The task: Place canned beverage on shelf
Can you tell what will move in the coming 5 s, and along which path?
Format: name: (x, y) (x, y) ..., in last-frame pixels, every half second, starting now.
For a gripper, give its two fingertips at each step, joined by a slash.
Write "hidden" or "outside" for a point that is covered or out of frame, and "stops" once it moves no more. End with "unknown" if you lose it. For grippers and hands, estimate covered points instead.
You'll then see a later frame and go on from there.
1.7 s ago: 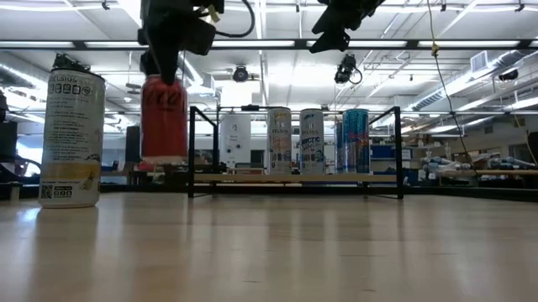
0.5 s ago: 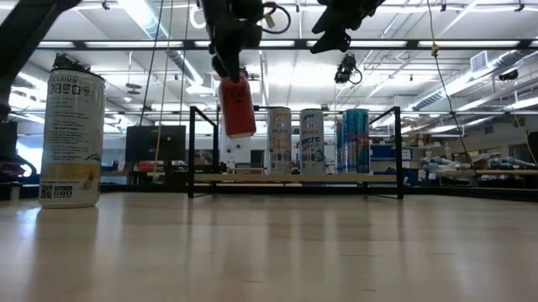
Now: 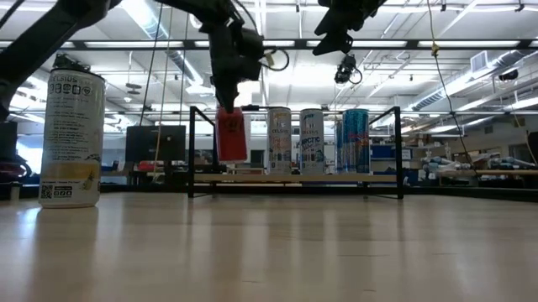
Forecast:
red Coca-Cola can: (231, 134) (232, 139) (233, 145) stops
robot's left gripper: (230, 119)/(230, 113) (235, 124)/(234, 118) (234, 126)/(233, 120) (233, 130)/(233, 125) (234, 131)/(233, 126) (236, 131)/(236, 127) (237, 131)/(237, 125) (237, 131)/(237, 126) (242, 112)/(245, 105) (241, 93)/(245, 79) (245, 58)/(248, 33)

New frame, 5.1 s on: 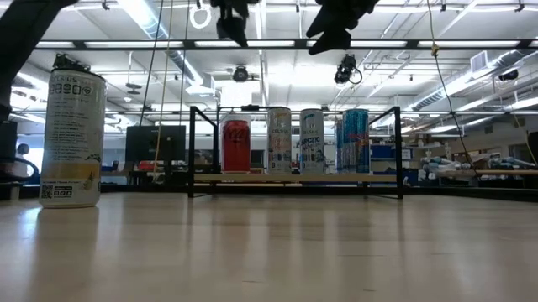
robot's left gripper: (245, 45)/(246, 18) (228, 5)/outside outside (169, 20)/outside (176, 53)/(166, 34) (186, 61)/(180, 43) (200, 42)/(192, 25) (198, 44)/(190, 27) (198, 44)/(190, 27) (196, 47)/(187, 31) (201, 41)/(196, 23)
robot's right gripper: (307, 35)/(309, 53) (303, 36)/(308, 53) (302, 34)/(307, 52) (291, 23)/(297, 41) (264, 62)/(273, 74) (267, 74)/(280, 83) (262, 94)/(279, 106) (263, 116)/(280, 123) (264, 116)/(282, 122) (255, 82)/(268, 98) (272, 26)/(269, 59)

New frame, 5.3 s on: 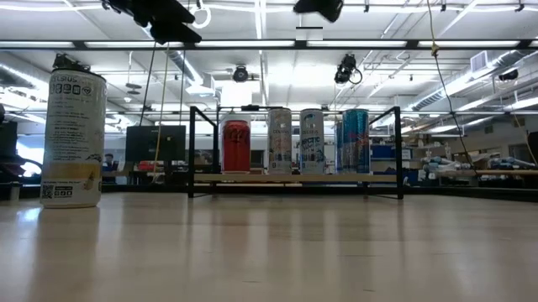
robot's right gripper: outside/(296, 13) outside outside outside outside outside outside outside outside outside outside

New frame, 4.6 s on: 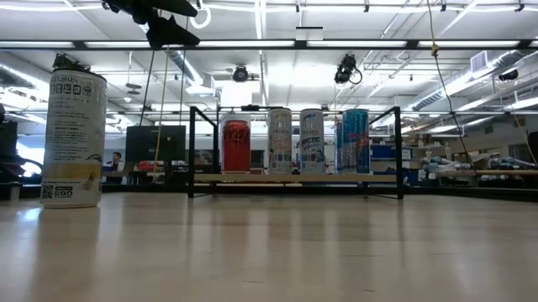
robot's right gripper: outside outside (438, 84)/(428, 107) (406, 77)/(400, 102) (373, 66)/(370, 94) (344, 40)/(333, 80) (421, 60)/(380, 96) (444, 67)/(393, 98) (444, 51)/(397, 82) (428, 91)/(402, 105) (438, 87)/(412, 106)

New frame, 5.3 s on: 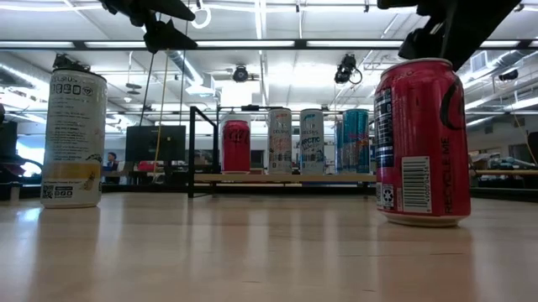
red Coca-Cola can: (422, 143) (422, 143) (422, 143) (422, 143) (423, 143) (424, 143) (425, 143) (425, 143) (424, 143) (385, 130) (304, 89)
robot's right gripper: (443, 77)/(417, 101) (450, 56)/(417, 89) (454, 48)/(403, 83) (448, 63)/(397, 94) (450, 57)/(397, 91) (456, 54)/(394, 91) (452, 37)/(380, 85) (454, 82)/(386, 115) (441, 90)/(385, 118) (396, 77)/(366, 105) (295, 56)/(302, 79)

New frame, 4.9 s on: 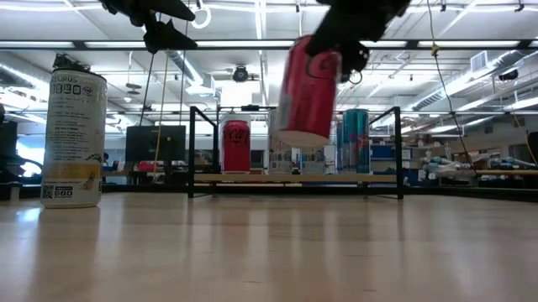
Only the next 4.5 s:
red Coca-Cola can: (309, 91) (281, 82) (262, 91) (244, 101) (242, 118) (243, 138) (238, 142) (233, 142) stops
robot's left gripper: (197, 46)/(195, 20) (196, 49)/(197, 26) (196, 49)/(199, 26) (187, 62)/(191, 42) (184, 67)/(188, 50) (182, 69)/(186, 52) stops
robot's right gripper: (309, 55)/(311, 80) (278, 56)/(291, 72) (256, 40)/(273, 54) (231, 72)/(251, 80) (232, 98)/(254, 104) (231, 118)/(253, 122) (226, 122)/(248, 128) (223, 125)/(245, 131) stops

